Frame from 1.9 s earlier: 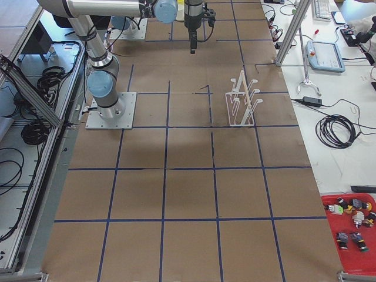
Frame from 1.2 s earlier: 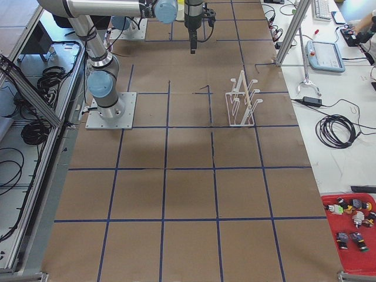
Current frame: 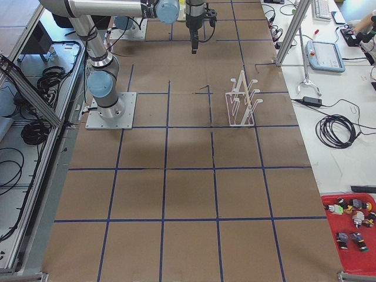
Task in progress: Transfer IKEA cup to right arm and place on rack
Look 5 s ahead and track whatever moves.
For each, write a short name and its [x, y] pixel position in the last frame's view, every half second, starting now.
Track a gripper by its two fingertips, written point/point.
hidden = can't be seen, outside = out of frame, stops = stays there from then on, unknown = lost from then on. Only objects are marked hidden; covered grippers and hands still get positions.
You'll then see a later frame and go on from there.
light blue cup: hidden hidden hidden [199, 12] [199, 12] hidden hidden hidden hidden [199, 2] [210, 1]
robot's left gripper: outside outside outside outside/[201, 6] [202, 6]/[203, 12] [202, 9]/[202, 15] [203, 8]/[203, 15] [202, 9]/[203, 13] [201, 8]/[201, 8] outside/[201, 0] outside
robot's right gripper: [193, 41]/[195, 53] [207, 36]/[209, 48] [232, 17]/[234, 31] [230, 11]/[229, 24] [227, 12]/[225, 27] [224, 10]/[219, 27] [218, 17]/[212, 34] [207, 16]/[200, 32] [203, 13]/[197, 30] [203, 12]/[197, 28] [204, 7]/[198, 24]

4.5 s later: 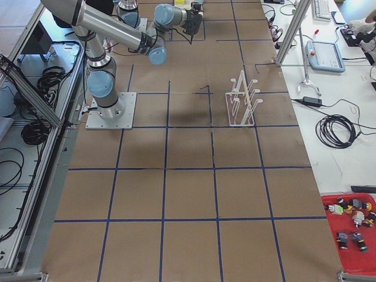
light blue cup: [199, 2] [210, 1] [222, 1] [232, 1] [230, 8] [227, 15] [223, 17] [218, 18] [217, 20] stops
robot's left gripper: outside outside outside outside [225, 6]/[224, 6] [221, 14]/[221, 14] [213, 17]/[213, 17] [211, 17]/[211, 17] stops
robot's right gripper: [203, 12]/[197, 28] [204, 6]/[198, 23] [205, 2]/[201, 20] outside/[202, 17] outside/[206, 16] outside/[206, 16] [215, 5]/[210, 23] [216, 12]/[209, 28] [214, 13]/[205, 28] [214, 18]/[204, 31] [220, 19]/[209, 30]

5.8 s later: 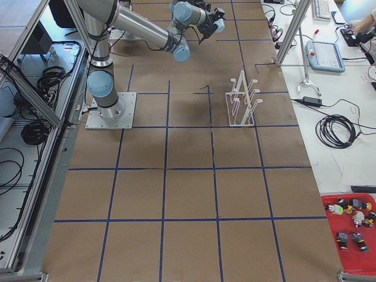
light blue cup: [218, 23] [218, 23] [218, 24] [218, 24] [218, 24] [219, 23] [221, 25] [231, 31] [241, 38] [254, 51] [263, 65]
robot's left gripper: [211, 20]/[211, 20] [211, 20]/[211, 20] [211, 20]/[211, 20] [211, 20]/[211, 20] [211, 20]/[211, 20] [214, 19]/[207, 20] [218, 10]/[208, 12] outside/[219, 2] outside outside outside
robot's right gripper: [224, 19]/[213, 30] [224, 20]/[213, 31] [224, 20]/[213, 32] [224, 21]/[214, 31] [223, 21]/[215, 30] [223, 21]/[215, 29] [225, 20]/[217, 29] [237, 25]/[230, 35] [247, 35]/[243, 48] [256, 45]/[255, 57] [267, 61]/[269, 71]

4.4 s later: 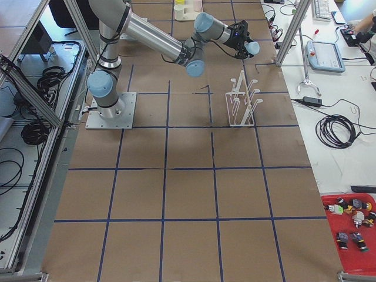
light blue cup: [251, 48] [261, 62] [263, 71] [260, 76] [257, 82] [254, 86] stops
robot's left gripper: outside outside outside outside outside outside outside [182, 4]/[181, 11] [182, 9]/[182, 15] [182, 10]/[182, 16] [181, 14]/[181, 14]
robot's right gripper: [253, 43]/[252, 55] [266, 57]/[267, 67] [268, 69]/[270, 79] [264, 71]/[266, 80] [259, 74]/[261, 84] [259, 64]/[262, 77] [257, 38]/[259, 52] [239, 20]/[240, 36] [232, 11]/[229, 29] [228, 9]/[223, 26] [226, 10]/[221, 26]

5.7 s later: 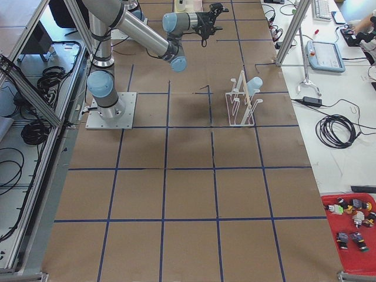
cream white cup: [180, 5] hidden hidden hidden hidden hidden [234, 3] [228, 8] [223, 12] stops
robot's left gripper: [181, 5]/[181, 6] outside outside outside outside outside [228, 3]/[227, 3] [219, 11]/[219, 11] stops

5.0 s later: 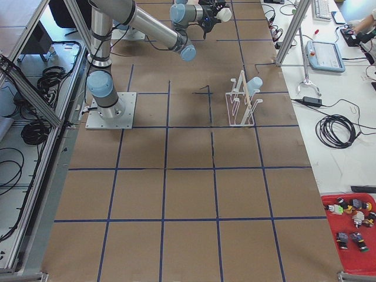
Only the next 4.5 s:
cream white cup: [223, 14] [223, 14] [224, 14] [224, 15] [224, 15] [225, 15] [226, 15] [235, 25] [249, 43] [263, 61]
robot's left gripper: [217, 12]/[217, 12] [217, 12]/[217, 12] [217, 12]/[217, 12] [218, 12]/[217, 12] [219, 11]/[216, 12] [221, 10]/[213, 10] [223, 2]/[212, 2] outside outside outside
robot's right gripper: [229, 8]/[221, 21] [230, 7]/[222, 20] [230, 8]/[223, 21] [231, 9]/[224, 21] [230, 9]/[225, 19] [230, 9]/[225, 19] [232, 9]/[227, 19] [246, 17]/[240, 28] [256, 29]/[254, 43] [268, 54]/[269, 67]

